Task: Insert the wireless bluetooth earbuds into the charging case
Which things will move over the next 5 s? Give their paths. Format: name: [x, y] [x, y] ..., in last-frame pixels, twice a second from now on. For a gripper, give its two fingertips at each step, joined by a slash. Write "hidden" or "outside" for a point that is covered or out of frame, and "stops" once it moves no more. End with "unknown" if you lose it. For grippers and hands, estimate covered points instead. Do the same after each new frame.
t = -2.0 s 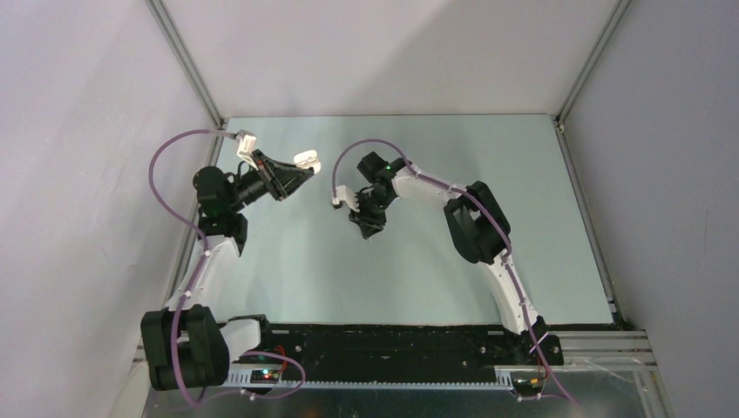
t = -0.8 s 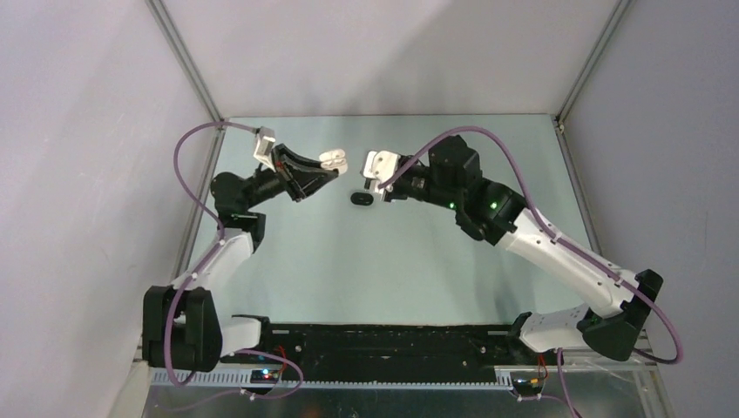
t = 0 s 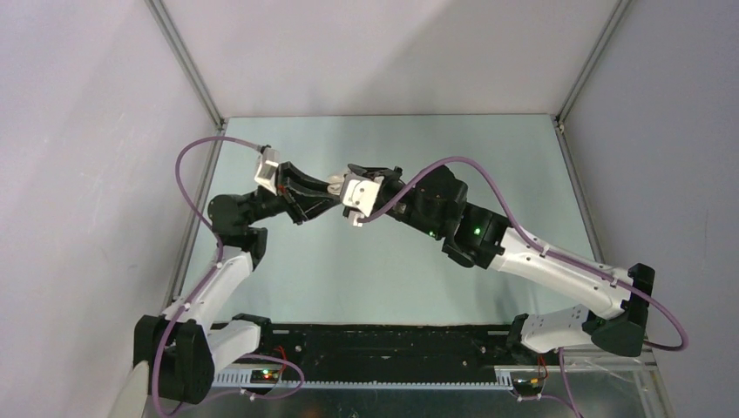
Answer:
robot's right gripper: [345, 172]/[347, 166] [346, 181]/[347, 175] [345, 186]/[346, 180] [345, 189]/[346, 183] [345, 190]/[346, 185] [341, 192]/[341, 187] [343, 188]/[344, 184] [345, 188]/[346, 183] [344, 191]/[344, 186] [343, 198]/[343, 187] [347, 209]/[346, 186]

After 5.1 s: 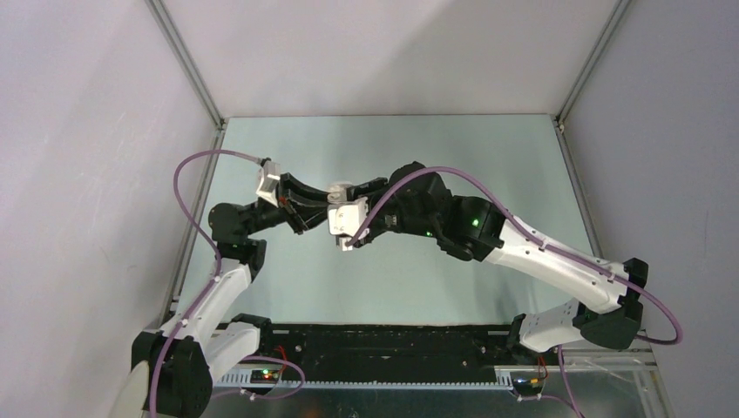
white charging case: [339, 193] [330, 189] [315, 177] [311, 170] [310, 168] [308, 166] [309, 169] [309, 171] stops
robot's left gripper: [342, 199]/[343, 205] [333, 193]/[334, 198] [312, 182]/[315, 186] [311, 175]/[314, 179] [311, 172]/[313, 175] [310, 171]/[312, 175] [310, 175]/[312, 178] [310, 177]/[312, 180] stops
robot's right gripper: [349, 214]/[347, 189] [385, 178]/[395, 152] [407, 191]/[415, 176] [398, 185]/[404, 170] [397, 192]/[403, 177] [392, 208]/[396, 193] [398, 192]/[404, 178] [397, 190]/[403, 176] [395, 202]/[401, 188] [394, 198]/[400, 185] [391, 188]/[398, 176]

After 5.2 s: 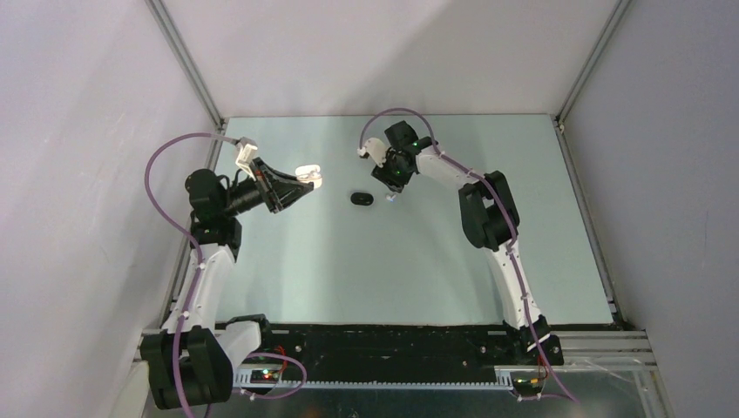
white charging case: [308, 176] [307, 174] [307, 174] [308, 175] [308, 177] [307, 177] [306, 176] [306, 176] [306, 174] [307, 172] [340, 177]
robot's left gripper: [309, 182]/[311, 185] [308, 180]/[311, 183] [308, 180]/[311, 183] [308, 181]/[311, 184] [308, 182]/[310, 185] [307, 182]/[310, 184] [307, 182]/[309, 184] [307, 181]/[309, 184] [307, 181]/[309, 184] [308, 179]/[311, 181] [343, 184]/[346, 187]
robot's right gripper: [392, 190]/[398, 178] [392, 200]/[397, 188] [390, 203]/[394, 193] [391, 205]/[394, 196] [388, 204]/[391, 195] [391, 203]/[393, 193] [390, 205]/[391, 195] [389, 203]/[390, 196] [386, 204]/[386, 198] [392, 201]/[393, 198] [372, 167]/[373, 162]

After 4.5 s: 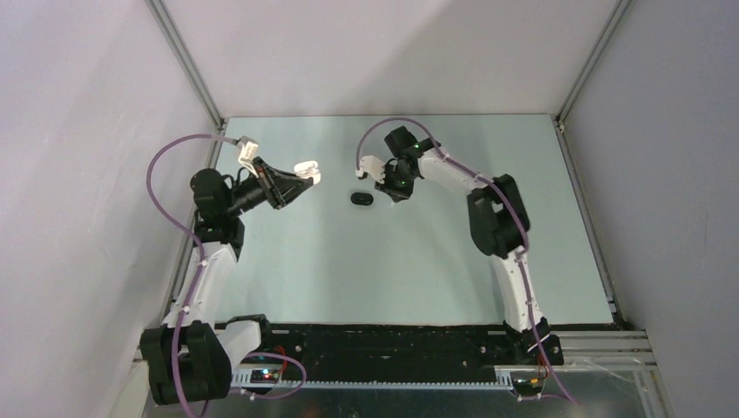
white charging case: [307, 172] [344, 178] [344, 184] stops
robot's left gripper: [309, 178]/[312, 181] [346, 185]/[348, 188] [352, 200]/[354, 205] [342, 193]/[345, 198] [342, 194]/[345, 199] [346, 193]/[349, 198] [347, 195]/[350, 200] [346, 192]/[349, 197] stops
robot's right gripper: [394, 200]/[395, 196] [370, 168]/[371, 163] [352, 186]/[351, 181] [348, 187]/[347, 183] [346, 183]/[347, 178] [351, 185]/[352, 180] [343, 179]/[343, 175] [341, 184]/[341, 179] stops

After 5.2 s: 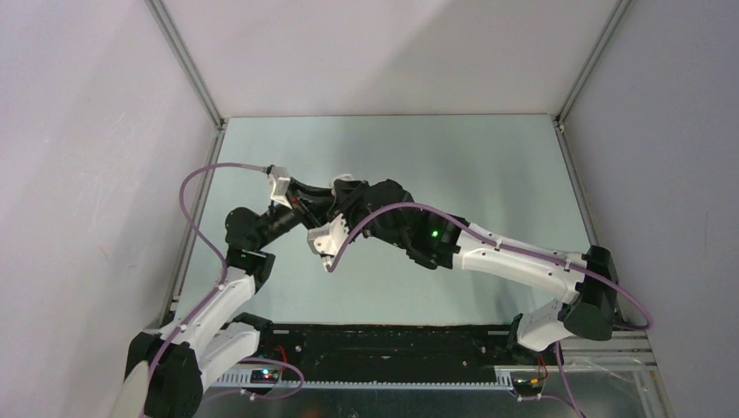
white charging case: [343, 184] [341, 180] [342, 179] [343, 181] [347, 188] hidden hidden [346, 193] [344, 203] [340, 213] hidden
robot's left gripper: [344, 191]/[347, 196] [342, 186]/[346, 191] [342, 185]/[345, 191] [343, 187]/[347, 193] [348, 195]/[351, 200] [348, 197]/[351, 203] [350, 199]/[353, 206] [348, 197]/[351, 204] [342, 204]/[345, 210] [342, 213]/[344, 220] [344, 202]/[346, 207]
robot's right gripper: [336, 187]/[335, 184] [335, 184]/[333, 180] [336, 185]/[333, 178] [340, 187]/[334, 177] [343, 194]/[337, 185] [344, 197]/[337, 188] [349, 201]/[340, 189] [359, 209]/[349, 193] [356, 201]/[355, 158] [348, 223]/[347, 194] [341, 229]/[344, 195]

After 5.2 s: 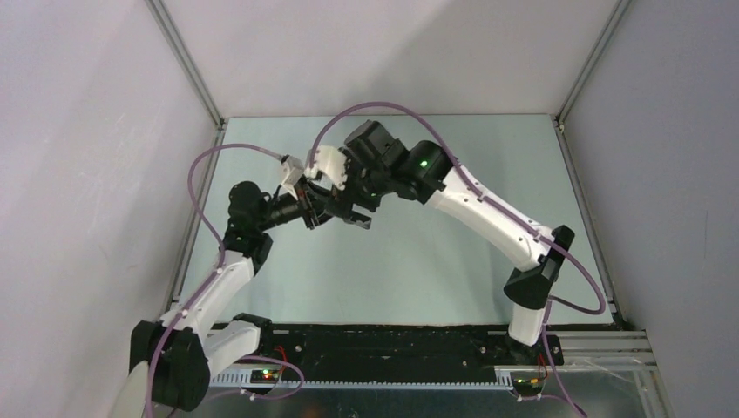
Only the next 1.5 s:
white charging case: hidden [397, 193] [410, 208] [405, 210]
robot's left gripper: [346, 198]/[349, 202] [394, 197]/[398, 197] [409, 209]/[413, 208] [385, 211]/[411, 209]
robot's right gripper: [347, 219]/[354, 184] [442, 159]/[474, 129] [477, 153]/[515, 134] [466, 158]/[502, 141]

